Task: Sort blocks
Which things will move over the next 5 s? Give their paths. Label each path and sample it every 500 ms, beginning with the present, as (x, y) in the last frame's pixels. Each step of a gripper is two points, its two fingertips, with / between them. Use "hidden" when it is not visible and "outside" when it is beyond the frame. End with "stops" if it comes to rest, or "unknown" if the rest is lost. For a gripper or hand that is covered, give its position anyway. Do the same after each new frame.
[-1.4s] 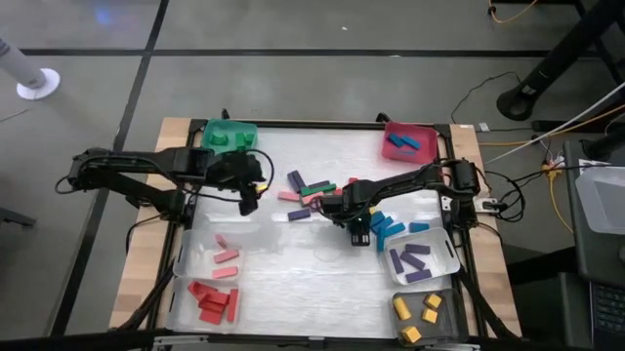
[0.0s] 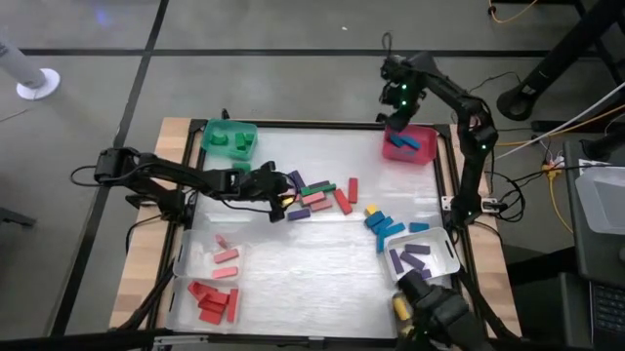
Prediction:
pink block: (289, 196) (289, 196) (289, 196) (277, 205) (247, 226) (217, 248) (211, 257) (205, 267) stops
red block: (342, 201) (342, 201) (342, 201) (342, 201) (342, 201) (342, 201) (342, 201) (343, 201) (341, 198) (313, 185) (276, 170)
robot's left gripper: (294, 188)/(295, 195) (291, 191)/(293, 199) (288, 193)/(290, 201) (290, 193)/(290, 194) (264, 213)/(263, 215) (212, 251)/(211, 254) (202, 255)/(201, 261) (202, 255)/(201, 263) (214, 249)/(213, 257) (254, 201)/(258, 209) (260, 180)/(265, 186)
robot's right gripper: (399, 131)/(403, 125) (398, 129)/(406, 121) (388, 136)/(395, 127) (361, 153)/(365, 142) (336, 177)/(343, 166) (333, 194)/(341, 183) (339, 198)/(345, 187) (337, 201)/(343, 191) (337, 201)/(338, 199) (307, 183)/(309, 180) (261, 166)/(262, 163)

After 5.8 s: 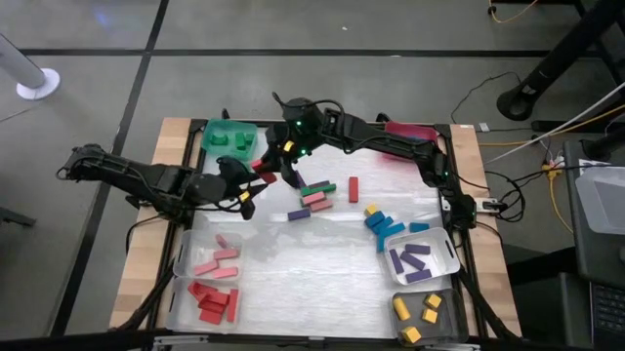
red block: (264, 171) (264, 176) (264, 176) (263, 176) (251, 201) (231, 241) (211, 281) (205, 289) stops
robot's left gripper: (263, 175)/(268, 183) (267, 178)/(270, 186) (268, 178)/(271, 186) (270, 177)/(271, 179) (258, 207)/(258, 210) (215, 263)/(213, 266) (206, 289)/(204, 293) (209, 289)/(208, 297) (212, 293)/(210, 299) (222, 288)/(222, 291) (260, 231)/(260, 232)
robot's right gripper: (256, 173)/(255, 169) (255, 179)/(254, 176) (256, 180)/(254, 176) (256, 180)/(254, 175) (267, 177)/(265, 164) (308, 178)/(312, 166) (291, 179)/(297, 168) (289, 185)/(294, 174) (290, 183)/(293, 178) (293, 179)/(294, 177) (328, 196)/(328, 194)

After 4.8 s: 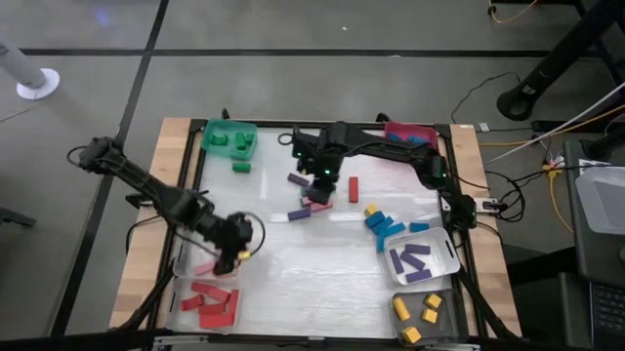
robot's left gripper: (250, 256)/(249, 258) (266, 207)/(266, 208) (271, 168)/(272, 169) (247, 167)/(248, 168) (240, 172)/(243, 179) (241, 169)/(243, 177) (246, 166)/(248, 174) (245, 171)/(246, 179) (245, 180)/(246, 188) (232, 170)/(233, 178) (233, 160)/(234, 168)
robot's right gripper: (320, 193)/(321, 191) (337, 207)/(337, 205) (410, 234)/(412, 232) (421, 265)/(423, 261) (420, 262)/(422, 258) (418, 267)/(423, 257) (417, 268)/(423, 256) (417, 268)/(422, 257) (415, 268)/(421, 257) (411, 263)/(417, 252) (411, 263)/(417, 252)

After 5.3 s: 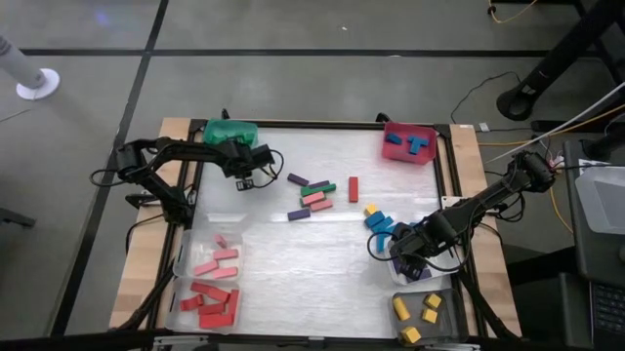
red block: (353, 189) (353, 189) (353, 189) (353, 189) (353, 189) (353, 189) hidden hidden (308, 164) (300, 159) (297, 153)
robot's left gripper: (241, 156)/(243, 164) (238, 163)/(241, 171) (254, 168)/(256, 174) (261, 141)/(263, 146) (233, 130)/(237, 137) (229, 133)/(236, 142) (230, 135)/(236, 144) (252, 152)/(258, 159) (284, 154)/(287, 154) (292, 152)/(296, 151) (295, 156)/(296, 156)
robot's right gripper: (410, 262)/(416, 251) (410, 262)/(416, 251) (416, 270)/(422, 259) (389, 247)/(397, 238) (365, 195)/(376, 189) (349, 193)/(360, 190) (350, 198)/(361, 196) (333, 189)/(339, 187) (308, 172)/(314, 167) (299, 166)/(305, 161) (297, 164)/(303, 159)

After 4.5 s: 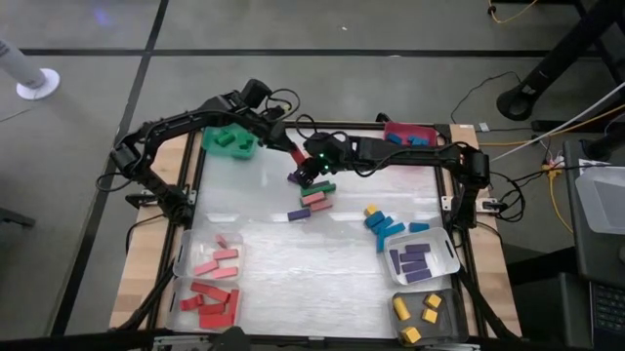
red block: (300, 159) (297, 153) (292, 159) (244, 206) (219, 251) (216, 276) (221, 288) (224, 296) stops
robot's left gripper: (292, 152)/(296, 151) (295, 156)/(296, 156) (290, 161)/(291, 161) (242, 205)/(242, 205) (216, 248)/(215, 249) (209, 277)/(208, 279) (216, 285)/(215, 290) (221, 283)/(220, 288) stops
robot's right gripper: (299, 166)/(305, 161) (297, 164)/(303, 159) (293, 177)/(302, 168) (298, 206)/(303, 196) (309, 215)/(314, 204) (313, 206)/(314, 192) (315, 212)/(312, 198) (314, 207)/(312, 193) (315, 207)/(312, 193) (316, 211)/(313, 197) (314, 211)/(311, 199)

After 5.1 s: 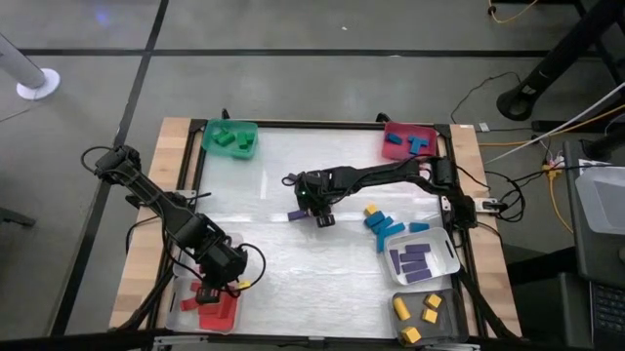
pink block: hidden hidden (245, 221) (239, 231) (231, 242) (222, 250) (217, 253) stops
robot's left gripper: (223, 280)/(222, 285) (230, 265)/(230, 268) (234, 226)/(234, 227) (232, 214)/(232, 215) (233, 215)/(234, 216) (236, 218)/(236, 218) (249, 196)/(249, 196) (272, 185)/(277, 194) (290, 207)/(293, 216) (294, 211)/(296, 219) (294, 214)/(295, 220)
robot's right gripper: (314, 209)/(312, 200) (309, 209)/(308, 202) (254, 222)/(253, 214) (233, 247)/(232, 239) (226, 254)/(224, 245) (228, 254)/(226, 240) (270, 231)/(269, 216) (324, 190)/(324, 175) (348, 168)/(350, 154) (349, 163)/(351, 149) (359, 164)/(361, 150)

